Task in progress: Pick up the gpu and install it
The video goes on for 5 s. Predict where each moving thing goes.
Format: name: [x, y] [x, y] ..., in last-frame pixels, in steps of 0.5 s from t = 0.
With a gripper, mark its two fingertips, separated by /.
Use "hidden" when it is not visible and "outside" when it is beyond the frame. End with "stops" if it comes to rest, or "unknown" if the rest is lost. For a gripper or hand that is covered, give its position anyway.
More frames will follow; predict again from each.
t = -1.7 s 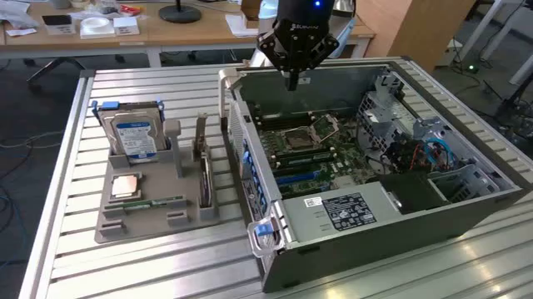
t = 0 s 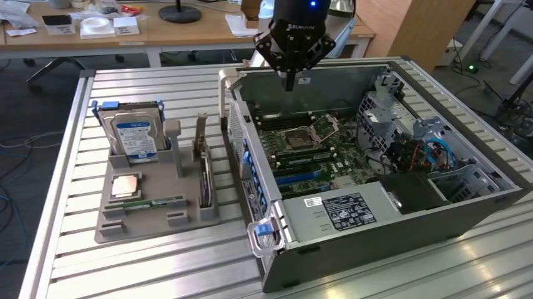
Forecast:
gripper: [287, 89]/[286, 89] [275, 90]/[275, 90] [263, 91]/[263, 91] [252, 92]/[251, 92] [241, 94]/[240, 94] [237, 94]/[236, 94] [234, 94]/[233, 94] [225, 95]/[225, 95] [216, 96]/[216, 96] [209, 96]/[208, 96] [204, 97]/[203, 97]

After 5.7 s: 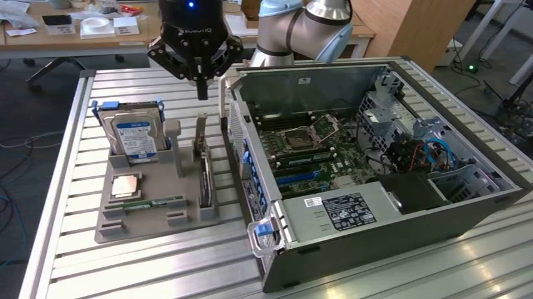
gripper: [204, 99]/[204, 99] [204, 104]/[204, 104] [201, 106]/[201, 106] [197, 107]/[196, 107] [195, 110]/[194, 110] [192, 113]/[192, 113] [191, 114]/[190, 114] [190, 115]/[189, 115] [190, 115]/[189, 115] [190, 115]/[189, 115] [194, 115]/[185, 116]

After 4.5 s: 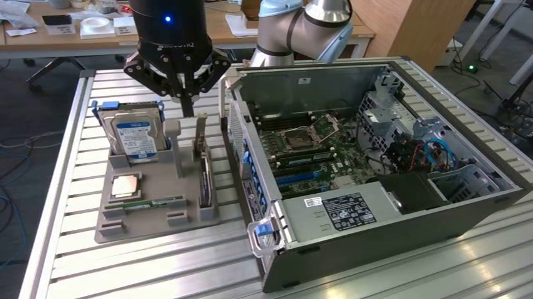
gripper: [190, 115]/[189, 115] [194, 115]/[185, 116] [201, 114]/[178, 116] [201, 116]/[179, 118] [201, 120]/[179, 122] [202, 124]/[180, 127] [202, 129]/[181, 131] [202, 133]/[182, 135] [203, 137]/[182, 139] [203, 140]/[183, 142] [203, 143]/[183, 145]

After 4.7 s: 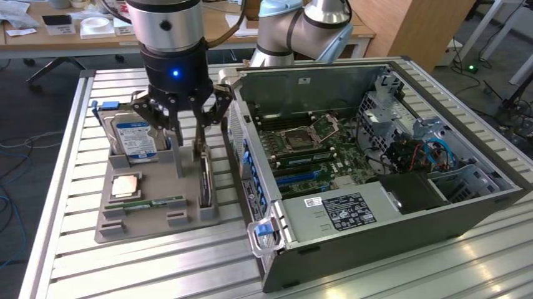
gripper: [203, 142]/[183, 144] [203, 143]/[183, 145] [203, 143]/[183, 145] [205, 143]/[186, 145] [207, 145]/[188, 147] [208, 148]/[189, 150] [208, 151]/[189, 153] [209, 151]/[190, 153] [212, 151]/[193, 153] stops

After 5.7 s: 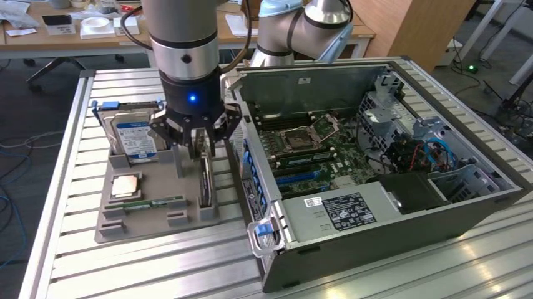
gripper: [213, 155]/[195, 157] [213, 155]/[195, 157] [213, 155]/[195, 157] [213, 156]/[195, 158] [213, 159]/[195, 161] [214, 162]/[196, 164] [214, 162]/[196, 164] [216, 162]/[198, 164] [216, 164]/[199, 166] stops

